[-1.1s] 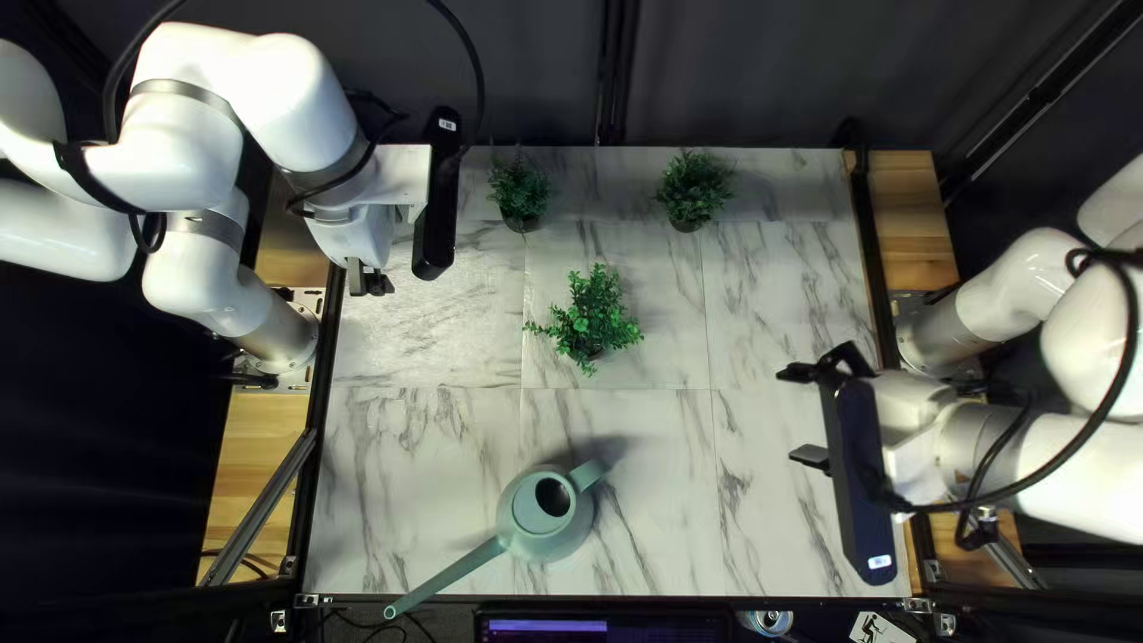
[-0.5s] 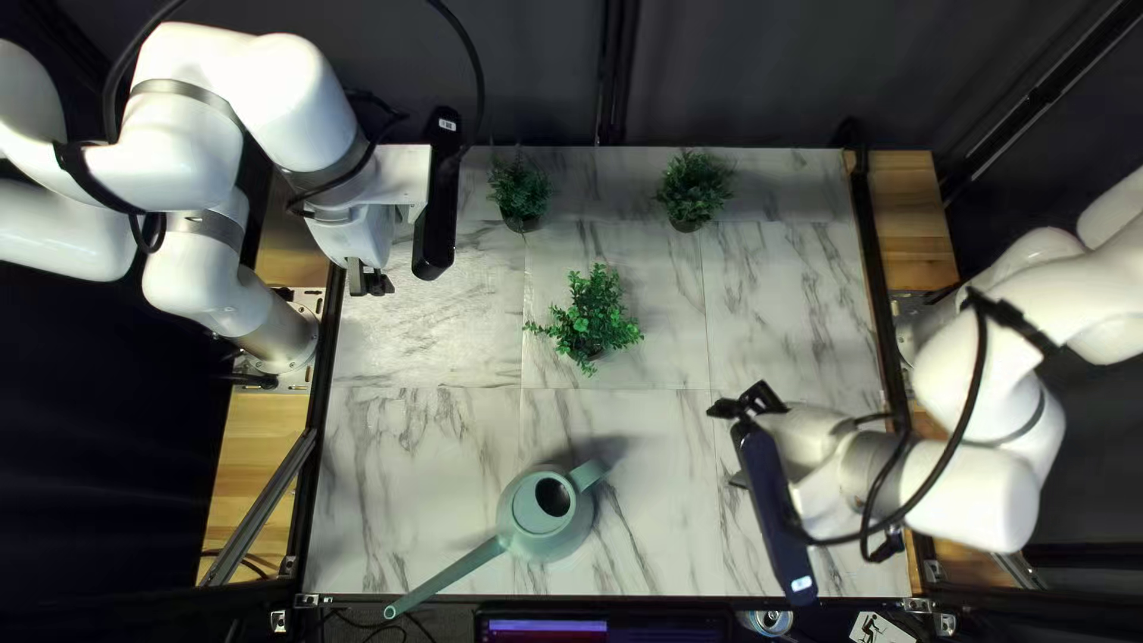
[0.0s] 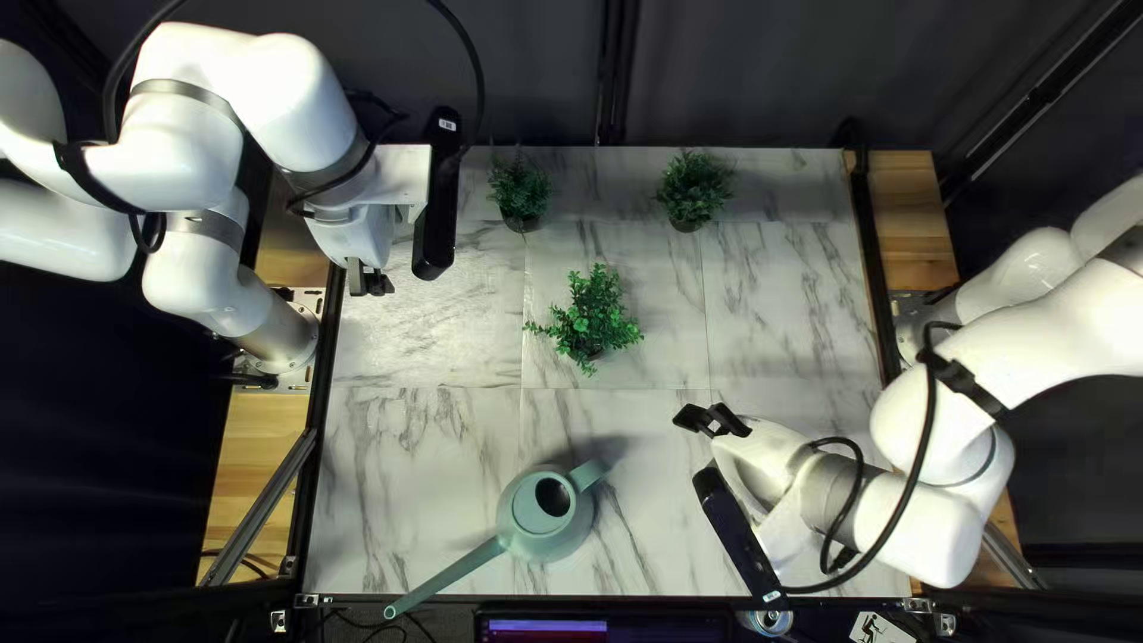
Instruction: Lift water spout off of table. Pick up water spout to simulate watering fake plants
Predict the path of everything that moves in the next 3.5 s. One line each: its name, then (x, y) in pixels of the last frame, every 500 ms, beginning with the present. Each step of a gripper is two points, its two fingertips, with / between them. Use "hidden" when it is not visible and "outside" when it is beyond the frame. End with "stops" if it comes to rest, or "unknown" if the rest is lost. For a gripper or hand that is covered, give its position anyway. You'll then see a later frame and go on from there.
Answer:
robot's right gripper: (711, 465)/(684, 415) (686, 497)/(662, 445) (622, 550)/(609, 500) (629, 516)/(623, 465) (614, 498)/(610, 442) (604, 482)/(601, 427) (597, 483)/(593, 432) (594, 468)/(591, 442)

